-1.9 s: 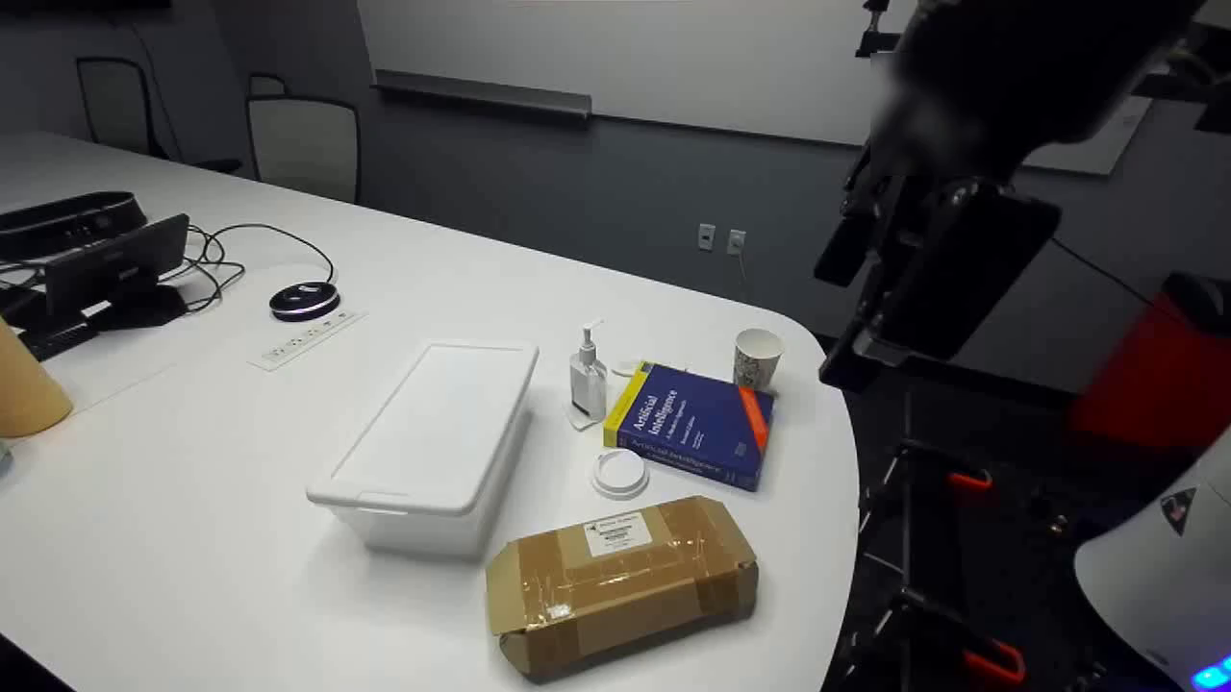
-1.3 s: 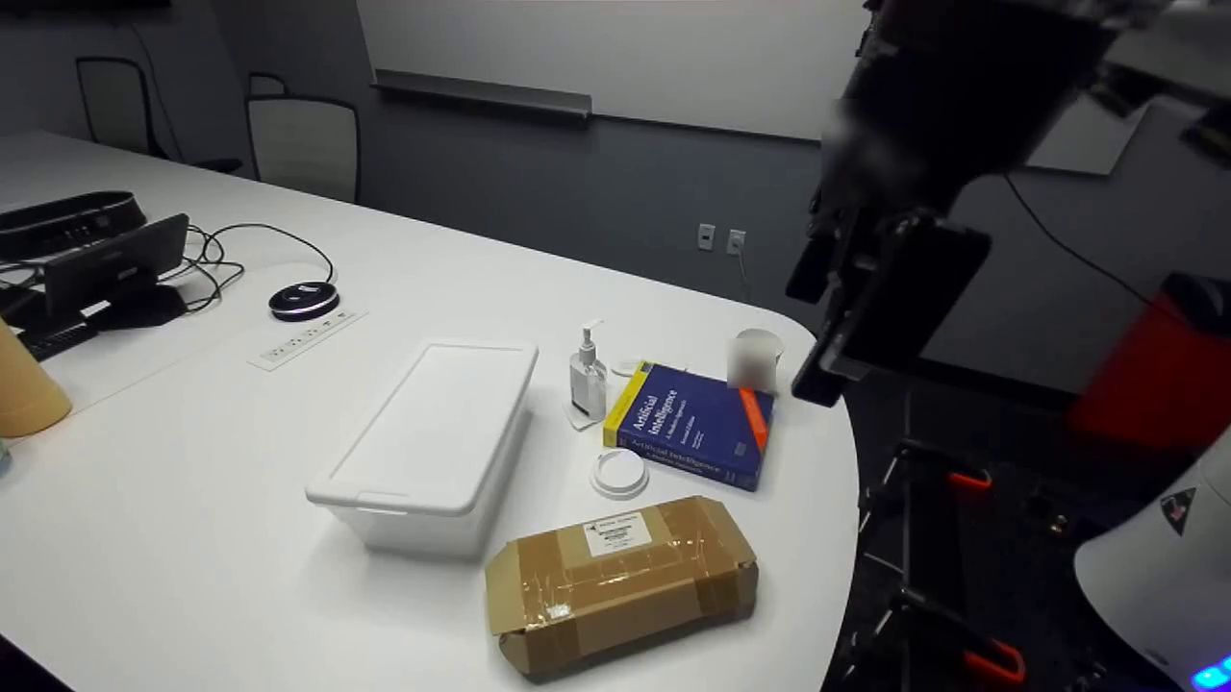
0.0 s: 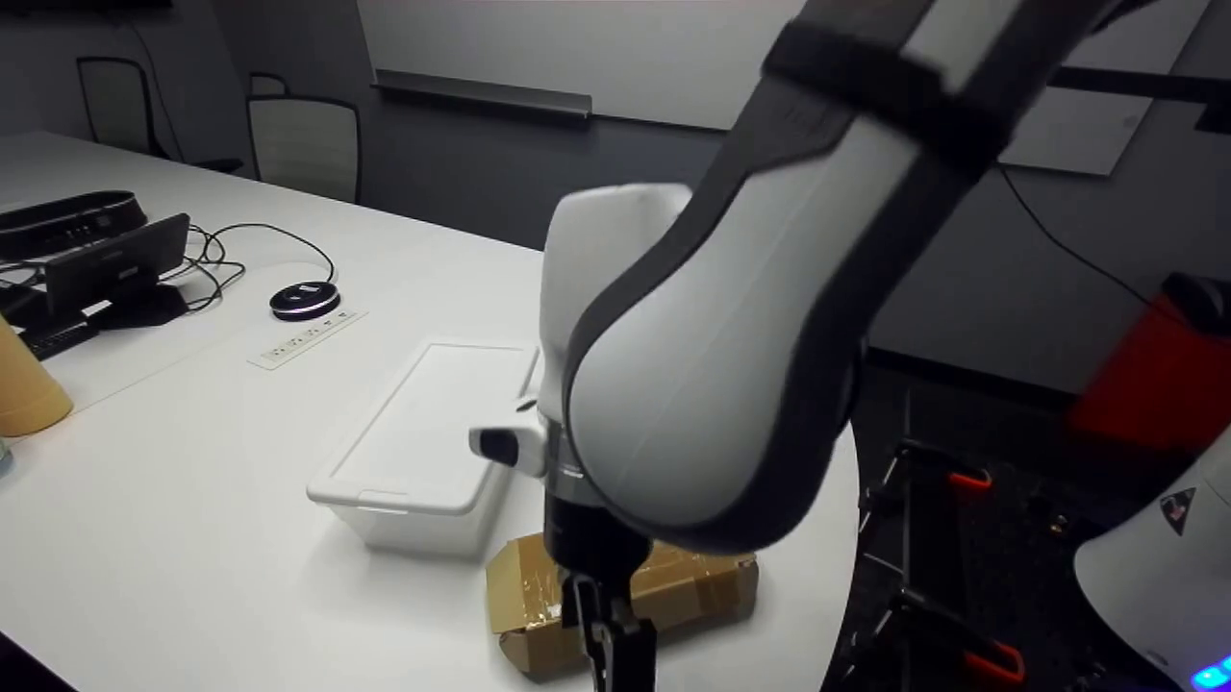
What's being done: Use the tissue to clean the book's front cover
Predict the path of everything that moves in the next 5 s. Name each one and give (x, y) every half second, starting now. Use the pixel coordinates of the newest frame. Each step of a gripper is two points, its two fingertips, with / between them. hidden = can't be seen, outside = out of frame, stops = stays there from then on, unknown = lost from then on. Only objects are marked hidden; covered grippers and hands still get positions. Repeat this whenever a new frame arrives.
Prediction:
gripper: (572, 620)/outside (591, 677)/outside outside outside outside outside outside outside outside outside (639, 657)/(639, 657)

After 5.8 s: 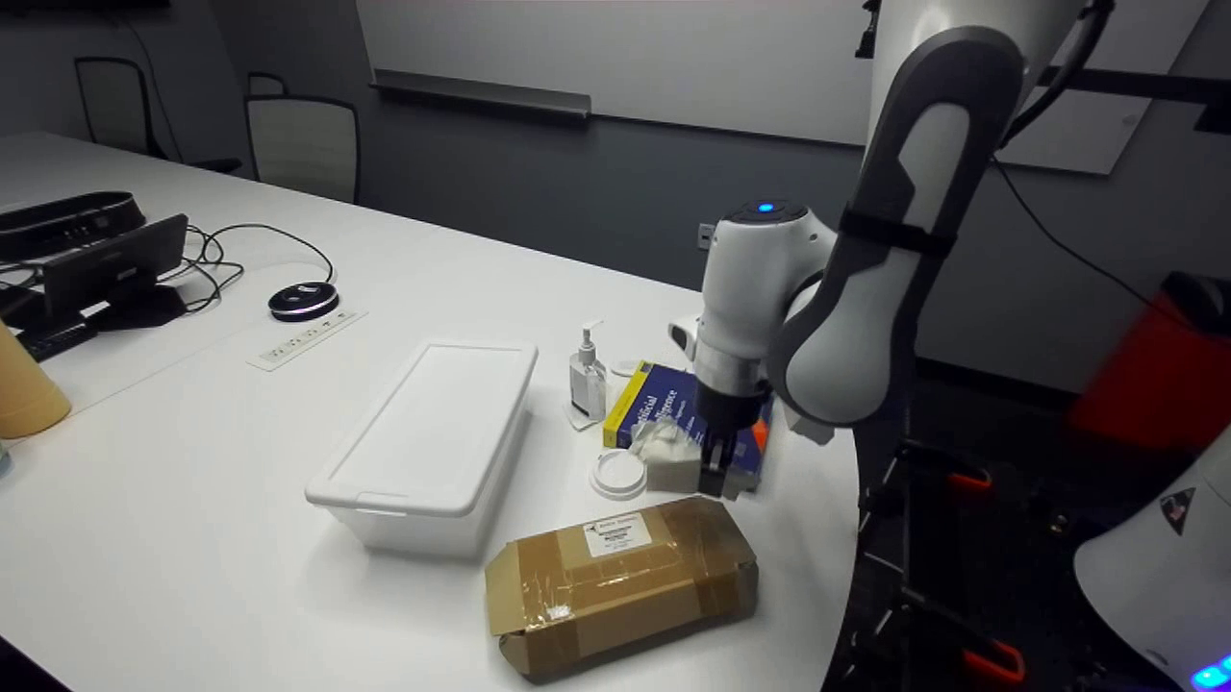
crumpled white tissue: (687, 461) (729, 404) (755, 408) (758, 400) (724, 398) (691, 395) (663, 402) (659, 423) (690, 441) (730, 440) (748, 417)
gripper: (709, 485)/(709, 485) (748, 424)/(748, 424) (775, 428)/(775, 428) (776, 413)/(776, 413) (744, 392)/(744, 392) (708, 403)/(708, 403) (678, 419)/(678, 419) (671, 443)/(671, 443) (712, 463)/(712, 463) (757, 459)/(757, 459) (772, 432)/(772, 432)

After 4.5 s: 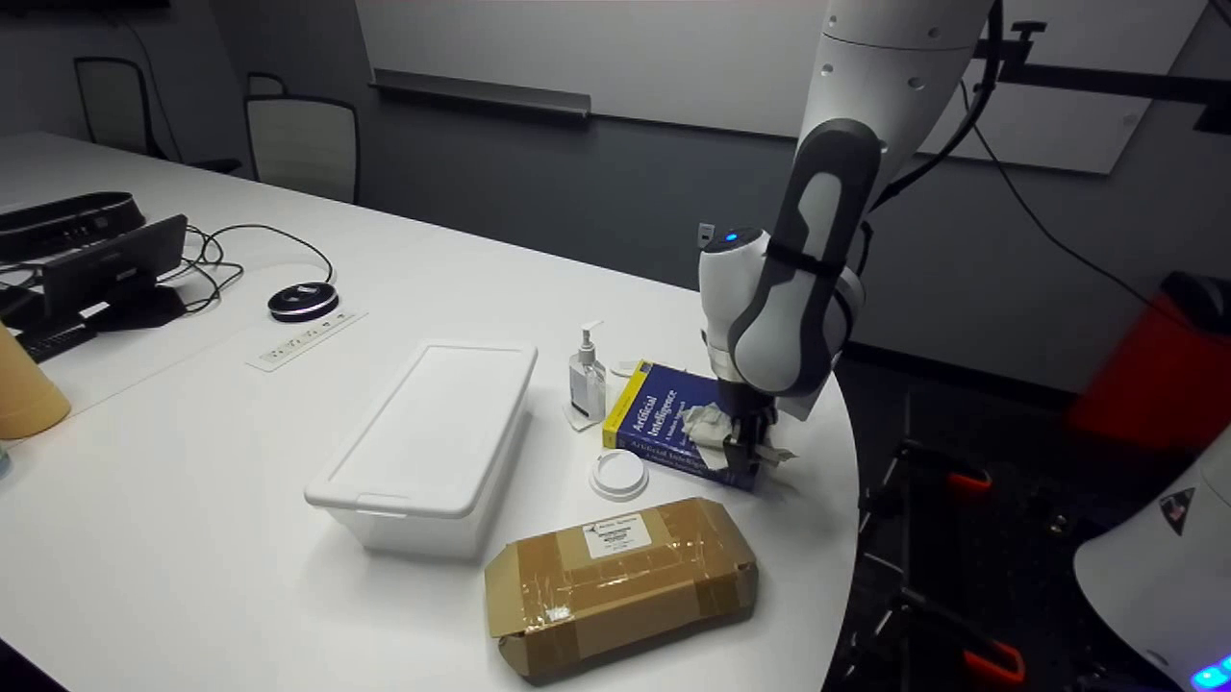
crumpled white tissue: (729, 442) (748, 418) (745, 404) (735, 393) (716, 384) (680, 384) (662, 387) (655, 394) (669, 394) (676, 397) (683, 400)
gripper: (755, 460)/(755, 460) (772, 434)/(772, 434) (768, 422)/(768, 422) (758, 410)/(758, 410) (730, 399)/(730, 399) (702, 397)/(702, 397) (678, 406)/(678, 406) (669, 419)/(669, 419) (688, 413)/(688, 413) (710, 408)/(710, 408) (702, 423)/(702, 423)

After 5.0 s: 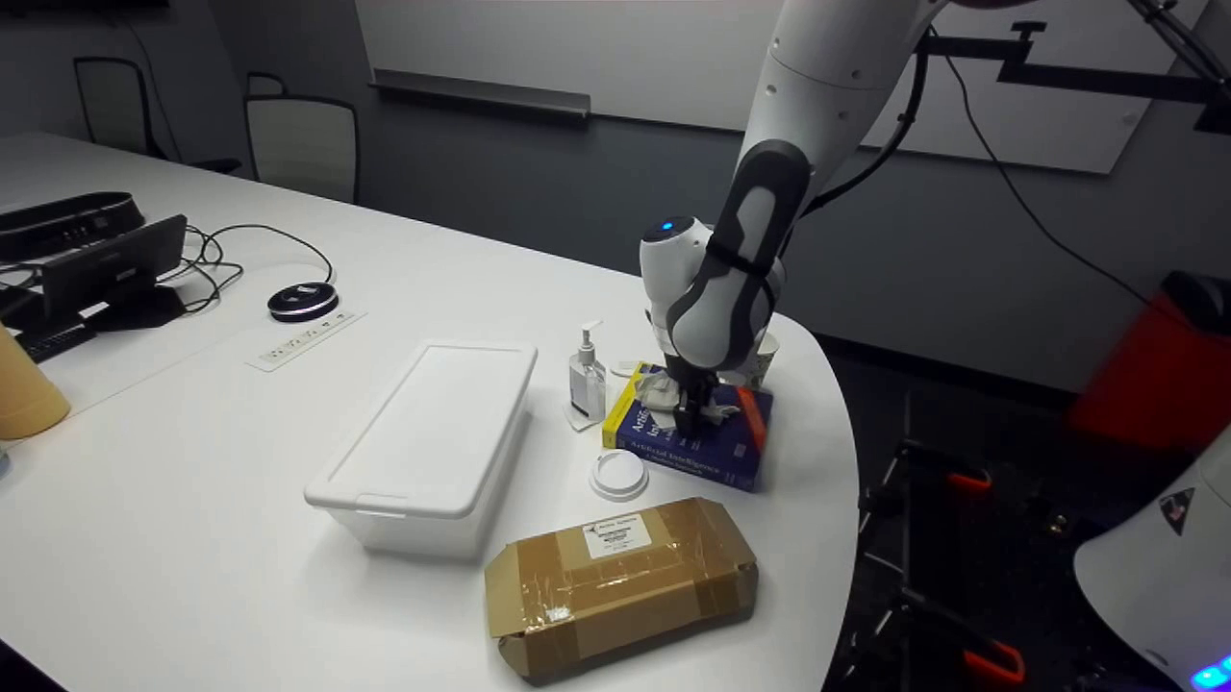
crumpled white tissue: (683, 400) (679, 428) (709, 429) (730, 420) (708, 424) (686, 428) (643, 440) (594, 462) (578, 481) (567, 493) (564, 502)
gripper: (702, 423)/(702, 423) (701, 456)/(701, 456) (734, 453)/(734, 453) (763, 431)/(763, 431) (766, 414)/(766, 414) (730, 441)/(730, 441) (666, 450)/(666, 450) (624, 473)/(624, 473) (611, 487)/(611, 487) (590, 492)/(590, 494) (583, 470)/(581, 505)

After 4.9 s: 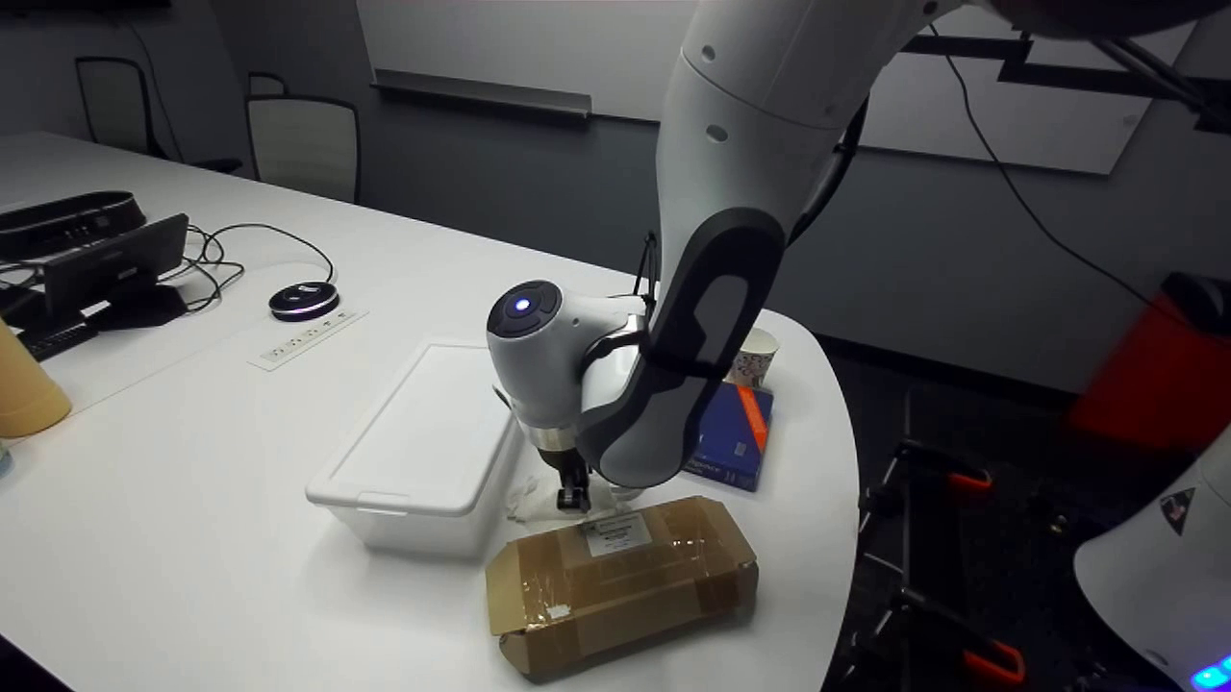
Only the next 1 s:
gripper: (584, 473)/(582, 504) (586, 451)/(583, 511) (639, 468)/(645, 534)

